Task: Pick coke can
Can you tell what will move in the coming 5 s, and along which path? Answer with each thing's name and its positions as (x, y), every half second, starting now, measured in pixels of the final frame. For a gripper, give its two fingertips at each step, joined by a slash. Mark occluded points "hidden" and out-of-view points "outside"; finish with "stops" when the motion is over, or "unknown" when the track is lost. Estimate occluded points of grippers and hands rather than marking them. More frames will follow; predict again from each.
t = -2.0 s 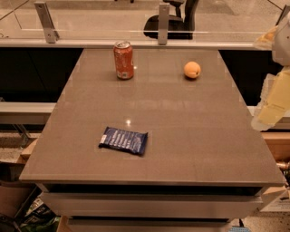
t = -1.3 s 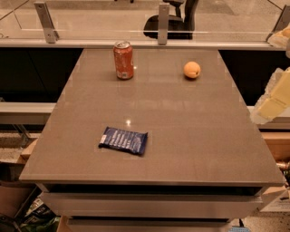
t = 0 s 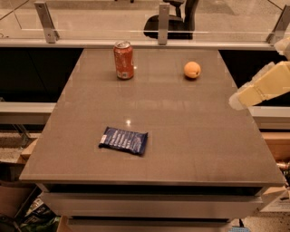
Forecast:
robot gripper with yellow fingers: (232, 103)/(276, 46) (224, 101)/(269, 46) (220, 101)/(267, 48) (213, 99)/(262, 52) (200, 101)/(250, 57) (183, 103)/(236, 62) (167, 100)/(221, 64) (151, 96)/(207, 63) (135, 92)/(193, 62) (123, 88)/(179, 61) (111, 85)/(165, 60)

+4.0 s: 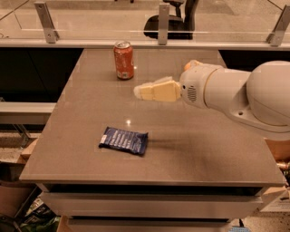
red coke can: (124, 60) (124, 60) (124, 60) (124, 60) (124, 60) (124, 60) (124, 60) (124, 60) (118, 61) (112, 62) (110, 63)
robot gripper with yellow fingers: (135, 92)/(193, 62) (123, 88)/(179, 61) (111, 85)/(165, 60) (104, 83)/(158, 60) (101, 80)/(153, 57) (97, 75)/(148, 52) (93, 70)/(142, 47) (89, 66)/(138, 45) (94, 62)/(129, 46) (99, 58)/(119, 47) (100, 57)/(115, 48)

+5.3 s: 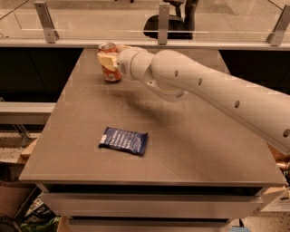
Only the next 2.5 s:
red coke can: (110, 62) (110, 60) (111, 54) (114, 44) (116, 34) (117, 27)
robot gripper with yellow fingers: (99, 56)/(115, 47) (100, 54)/(116, 45) (101, 47)/(117, 39) (104, 36)/(119, 29) (105, 25)/(121, 17) (106, 17)/(122, 10)

